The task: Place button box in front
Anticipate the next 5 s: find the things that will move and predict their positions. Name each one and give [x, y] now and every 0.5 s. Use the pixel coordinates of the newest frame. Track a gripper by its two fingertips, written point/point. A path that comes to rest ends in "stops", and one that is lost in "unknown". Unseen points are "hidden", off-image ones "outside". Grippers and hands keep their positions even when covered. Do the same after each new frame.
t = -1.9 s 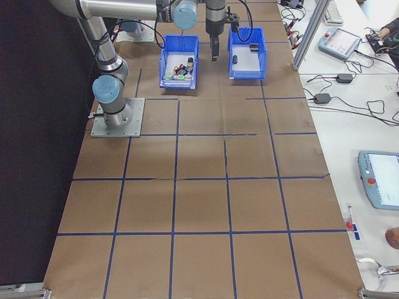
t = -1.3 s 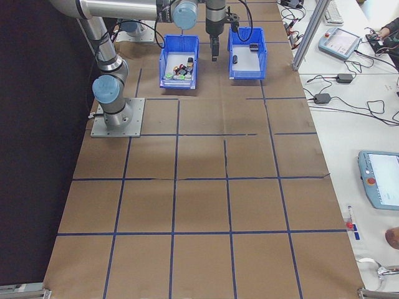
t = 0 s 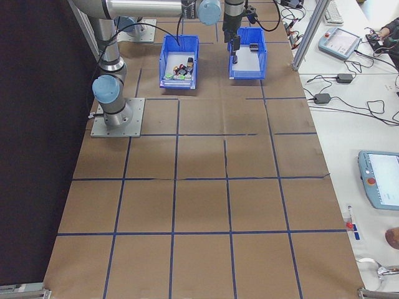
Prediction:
blue bin with colorful buttons: [180, 62] [180, 62] [180, 62] [180, 62] [180, 62] [180, 62] [180, 62] [180, 62] [183, 55] [188, 42] [200, 33]
blue bin with black parts: [247, 54] [247, 54] [247, 54] [247, 54] [247, 54] [247, 54] [247, 54] [247, 53] [252, 56] [262, 61] [267, 70]
robot's left gripper: outside outside/[181, 4] [161, 17]/[176, 19] [158, 34]/[173, 35] [159, 43]/[173, 45] [157, 48]/[172, 49] [157, 52]/[172, 54] [165, 57]/[167, 57] [167, 52]/[167, 52] [171, 35]/[171, 35] [185, 20]/[185, 20]
robot's right gripper: [227, 44]/[233, 56] [238, 38]/[249, 49] [234, 33]/[249, 39] [225, 32]/[241, 35] [224, 36]/[239, 37] [224, 44]/[239, 44] [226, 50]/[232, 50] [231, 50]/[232, 50] [234, 46]/[234, 46] [243, 53]/[244, 53] [251, 63]/[251, 63]

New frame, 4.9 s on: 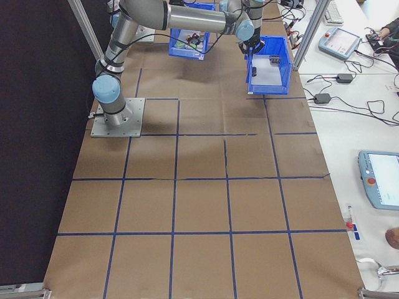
blue bin with colorful buttons: [191, 32] [224, 34] [256, 36] [256, 46] [257, 55] [257, 60] stops
blue bin with black parts: [269, 65] [263, 83] [258, 99] [247, 99] [237, 99] [227, 98] [217, 95] [209, 90] [202, 81] [197, 73] [195, 69]
robot's left gripper: [180, 23]/[180, 23] [209, 19]/[209, 19] [240, 30]/[240, 30] [244, 46]/[247, 46] [238, 46]/[254, 46] [235, 34]/[250, 35] [224, 3]/[238, 8] outside outside outside outside
robot's right gripper: [250, 60]/[251, 60] [248, 75]/[248, 75] [236, 91]/[237, 91] [219, 94]/[219, 94] [209, 93]/[209, 93] [208, 93]/[208, 93] [199, 91]/[199, 91] [188, 82]/[188, 82] [182, 72]/[182, 72] [179, 66]/[180, 66] [181, 61]/[181, 61]

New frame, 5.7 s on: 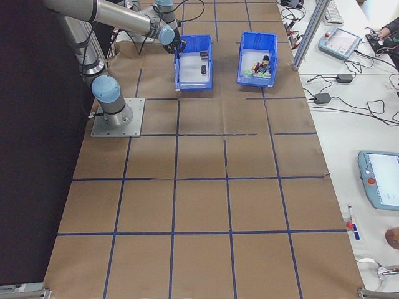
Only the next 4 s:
robot's right gripper: [179, 59]/[179, 59] [175, 60]/[180, 60] [170, 59]/[185, 58] [176, 53]/[191, 53] [185, 47]/[200, 51] [201, 46]/[212, 56] [222, 45]/[225, 58] stops

